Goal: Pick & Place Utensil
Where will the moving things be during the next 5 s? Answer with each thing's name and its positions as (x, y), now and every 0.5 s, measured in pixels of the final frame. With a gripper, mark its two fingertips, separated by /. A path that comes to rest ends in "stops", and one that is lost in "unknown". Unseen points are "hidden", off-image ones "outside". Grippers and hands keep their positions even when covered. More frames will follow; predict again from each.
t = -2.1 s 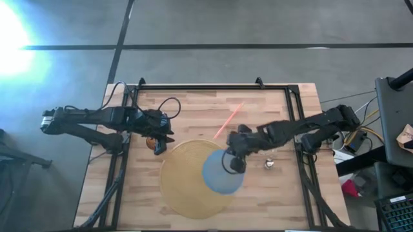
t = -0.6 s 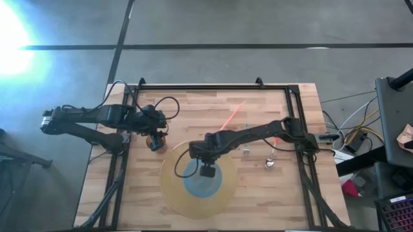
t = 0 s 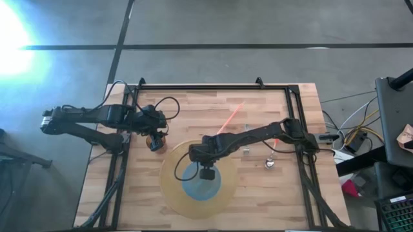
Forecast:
robot's right gripper: (203, 162)/(203, 162) (203, 164)/(203, 164) (203, 165)/(203, 163) (208, 163)/(208, 159) (225, 159)/(224, 154) (232, 168)/(232, 166) (227, 175)/(227, 175) (223, 180)/(223, 180) (218, 180)/(218, 180) (222, 177)/(222, 177) (229, 152)/(229, 152)

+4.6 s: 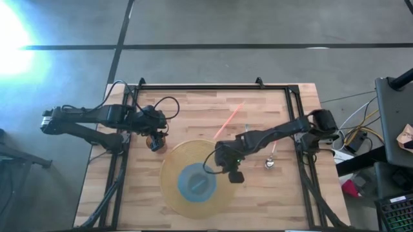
robot's right gripper: (223, 173)/(223, 173) (231, 150)/(231, 150) (242, 133)/(242, 133) (241, 133)/(241, 133) (247, 130)/(248, 129) (245, 128)/(250, 126) (247, 133)/(252, 132) (246, 136)/(250, 135) (244, 141)/(248, 139) stops

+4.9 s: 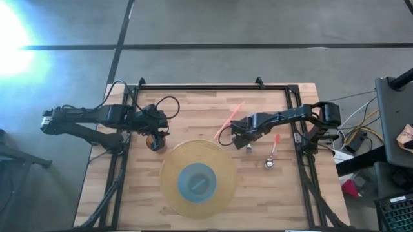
metal fork: (247, 140) (248, 140) (248, 140) (241, 141) (227, 142) (218, 145) (210, 148) (201, 152) (205, 148) stops
robot's left gripper: (168, 127)/(170, 133) (168, 127)/(170, 133) (171, 126)/(173, 132) (178, 124)/(179, 130) (187, 128)/(188, 135) (192, 139)/(192, 145) (198, 144)/(198, 151) (199, 146)/(200, 153) (199, 138)/(200, 145) (200, 139)/(200, 141) (200, 141)/(200, 141)
robot's right gripper: (246, 140)/(250, 138) (248, 140)/(250, 139) (249, 139)/(249, 139) (242, 141)/(242, 141) (227, 145)/(227, 144) (219, 147)/(219, 147) (209, 147)/(209, 147) (198, 150)/(198, 150) (202, 145)/(202, 144) stops

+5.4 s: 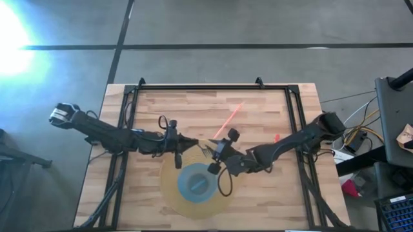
metal fork: (201, 147) (193, 152) (195, 150) (196, 155) (196, 162) (196, 166) (194, 167) (193, 168) (193, 173) (196, 175) (199, 176)
robot's left gripper: (198, 141)/(198, 141) (189, 140)/(189, 140) (194, 136)/(194, 136) (197, 143)/(197, 143) (200, 150)/(200, 150) (200, 152)/(200, 152) (199, 154)/(199, 154) stops
robot's right gripper: (206, 145)/(209, 140) (218, 141)/(221, 134) (223, 139)/(226, 134) (223, 139)/(225, 135) (224, 138)/(225, 135) (224, 138)/(225, 135) (223, 138)/(225, 135) (224, 138)/(225, 135) (223, 139)/(225, 135) (224, 138)/(225, 135) (231, 140)/(233, 136)

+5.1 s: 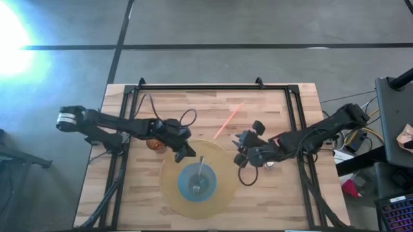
spoon with red handle: (272, 153) (272, 153) (272, 153) (272, 153) (272, 153) (272, 153) (272, 153) (272, 152) (261, 147) (243, 145) (230, 145)
robot's left gripper: (196, 154)/(196, 156) (197, 146)/(197, 148) (199, 140)/(199, 143) stops
robot's right gripper: (233, 140)/(235, 136) (250, 145)/(253, 141) (264, 154)/(269, 151) (273, 158)/(277, 157) (269, 160)/(273, 159) (269, 155)/(274, 155) (270, 154)/(274, 154) (272, 154)/(273, 154) (262, 150)/(262, 150) (245, 148)/(245, 148) (231, 146)/(231, 146)

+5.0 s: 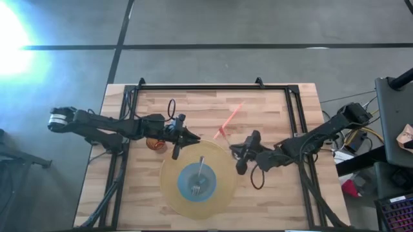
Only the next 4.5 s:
spoon with red handle: (229, 145) (220, 148) (212, 146) (210, 145) (212, 143) (214, 139) (213, 134) stops
robot's left gripper: (200, 139)/(200, 141) (200, 139)/(200, 141) (201, 138)/(201, 140) (204, 139)/(204, 142) (207, 139)/(207, 141) (208, 131)/(208, 139) (208, 126)/(209, 133) (207, 122)/(208, 127) (208, 125)/(208, 125) (208, 127)/(208, 127)
robot's right gripper: (230, 147)/(230, 146) (219, 150)/(220, 150) (211, 146)/(211, 146) (209, 144)/(210, 143) (211, 142)/(211, 141) (212, 138)/(212, 138) (210, 132)/(211, 132) stops

